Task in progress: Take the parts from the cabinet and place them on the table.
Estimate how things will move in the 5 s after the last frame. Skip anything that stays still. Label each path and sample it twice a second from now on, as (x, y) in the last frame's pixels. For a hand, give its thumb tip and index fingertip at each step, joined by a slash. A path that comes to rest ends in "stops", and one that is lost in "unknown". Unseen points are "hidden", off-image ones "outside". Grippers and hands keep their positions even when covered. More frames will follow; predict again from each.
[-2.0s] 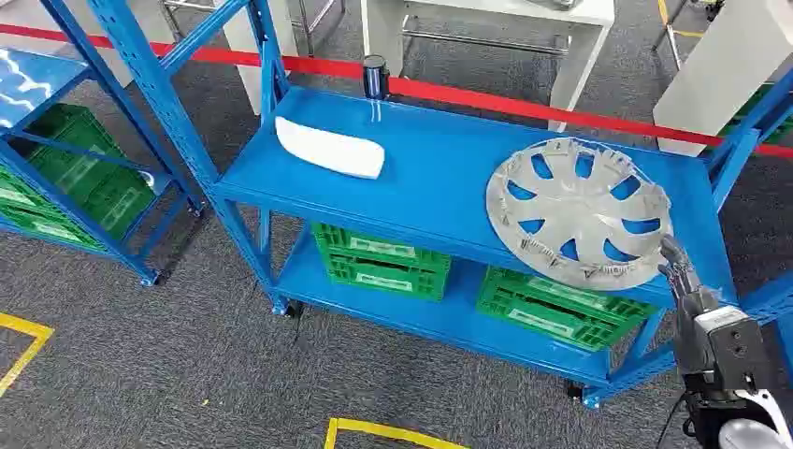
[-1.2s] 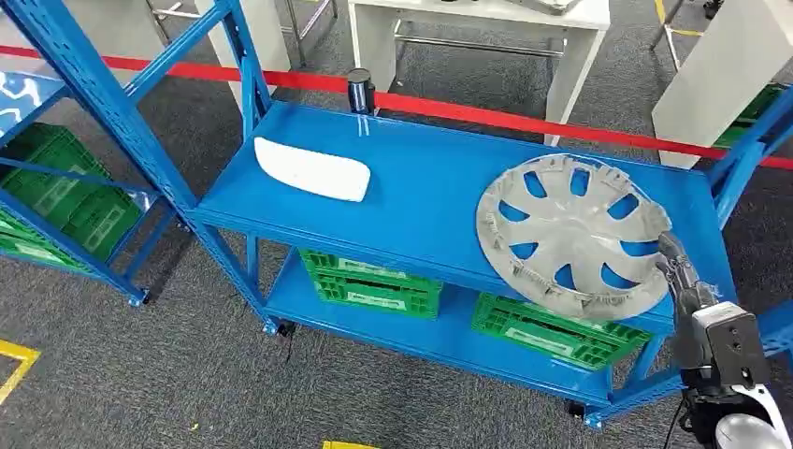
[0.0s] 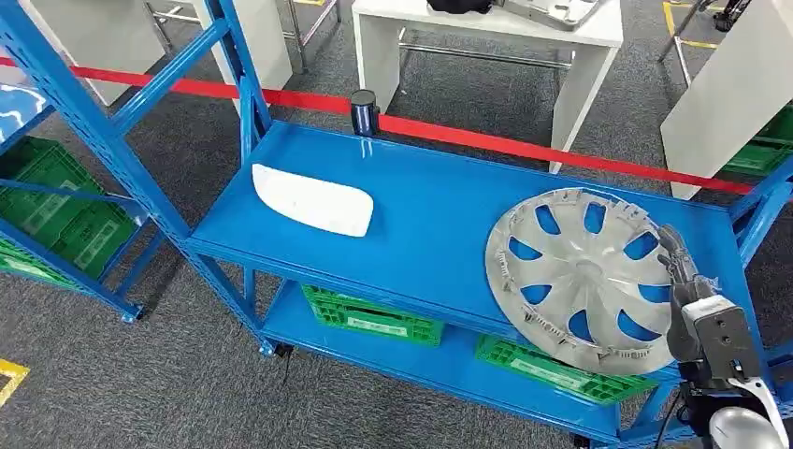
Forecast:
right robot hand: (660, 258)/(665, 226) (664, 254)/(668, 223) (637, 275)/(653, 224) (609, 296)/(638, 224) (592, 319)/(627, 230) (615, 353)/(635, 260) (633, 387)/(636, 291) (634, 407)/(627, 309) (619, 417)/(598, 312) (597, 411)/(573, 316) (584, 400)/(558, 314)

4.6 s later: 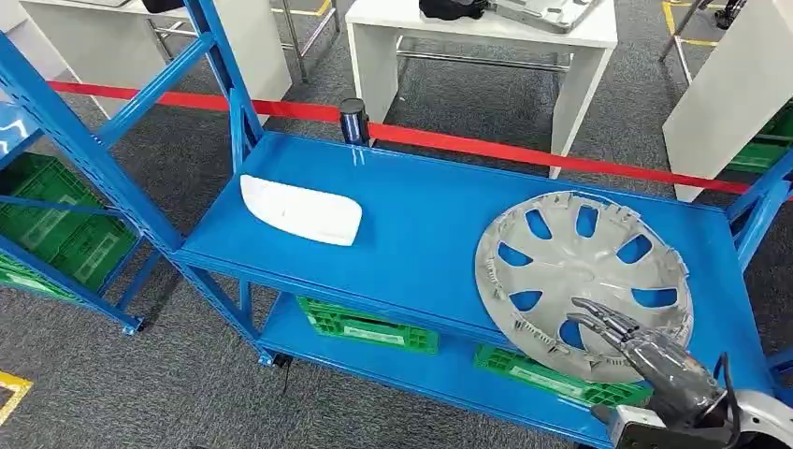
right robot hand: (592, 409)/(567, 316) (582, 398)/(555, 313) (574, 385)/(545, 309) (575, 368)/(548, 305) (575, 361)/(557, 306) (578, 360)/(564, 308) (579, 359)/(569, 310) (576, 358)/(564, 308) (573, 357)/(558, 306) (567, 354)/(550, 304) (555, 348)/(538, 300)

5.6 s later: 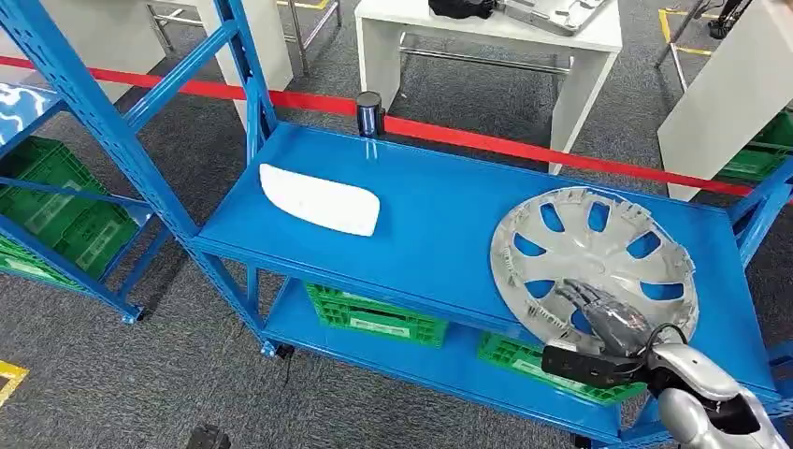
silver wheel hubcap: (595, 277) (595, 270) (605, 277) (603, 262) (576, 224) (568, 194) (588, 174) (607, 154) (660, 129) (720, 109) (733, 114)
right robot hand: (560, 334)/(554, 289) (567, 326)/(569, 311) (572, 326)/(575, 313) (574, 305)/(583, 295) (564, 268)/(586, 248) (569, 240)/(600, 216) (596, 227)/(633, 207) (623, 213)/(665, 197) (664, 200)/(710, 191) (709, 189)/(758, 189) (727, 195)/(773, 193)

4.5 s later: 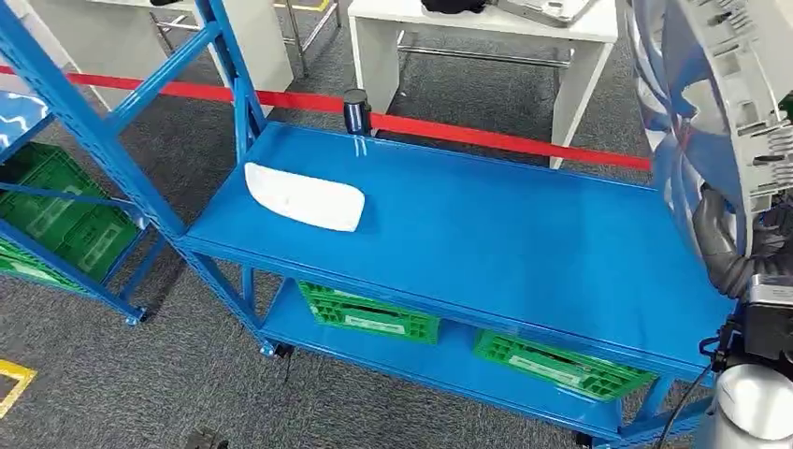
silver wheel hubcap: (720, 109) (733, 114) (746, 119) (740, 118) (734, 118) (726, 117) (719, 117) (715, 116) (711, 115) (710, 109) (703, 113)
right robot hand: (709, 189)/(758, 189) (727, 195)/(773, 193) (746, 201)/(788, 198) (740, 197)/(784, 195) (735, 193)/(781, 193) (724, 190)/(772, 191) (714, 187)/(763, 189) (714, 186)/(762, 187) (710, 185)/(758, 186) (710, 177)/(758, 180) (705, 178)/(753, 181)

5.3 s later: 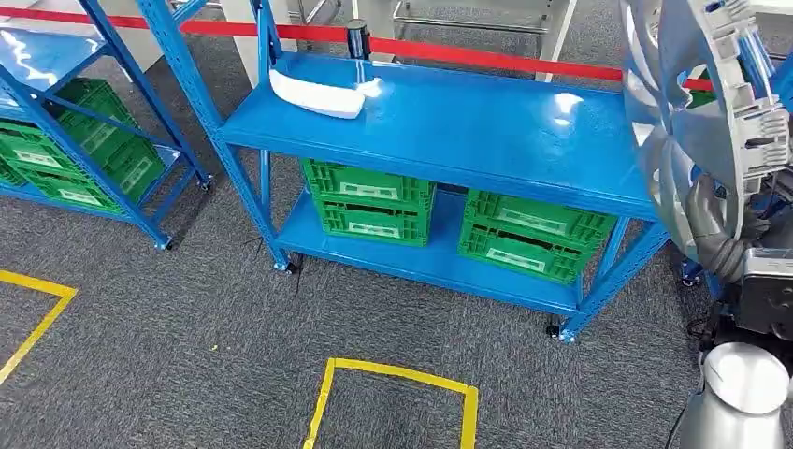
silver wheel hubcap: (701, 112) (699, 117) (697, 117) (698, 119) (699, 118) (699, 119) (698, 118) (694, 119) (695, 117) (690, 119) (684, 117)

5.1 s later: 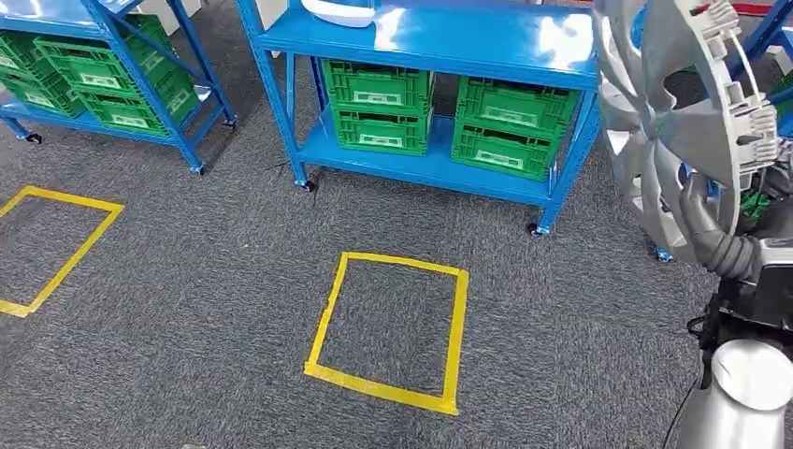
person's hand: outside outside outside outside outside (64, 55)/(72, 66) (157, 29)/(164, 39) (224, 12)/(231, 22) (268, 7)/(274, 17) (317, 2)/(323, 9) (380, 0)/(385, 5)

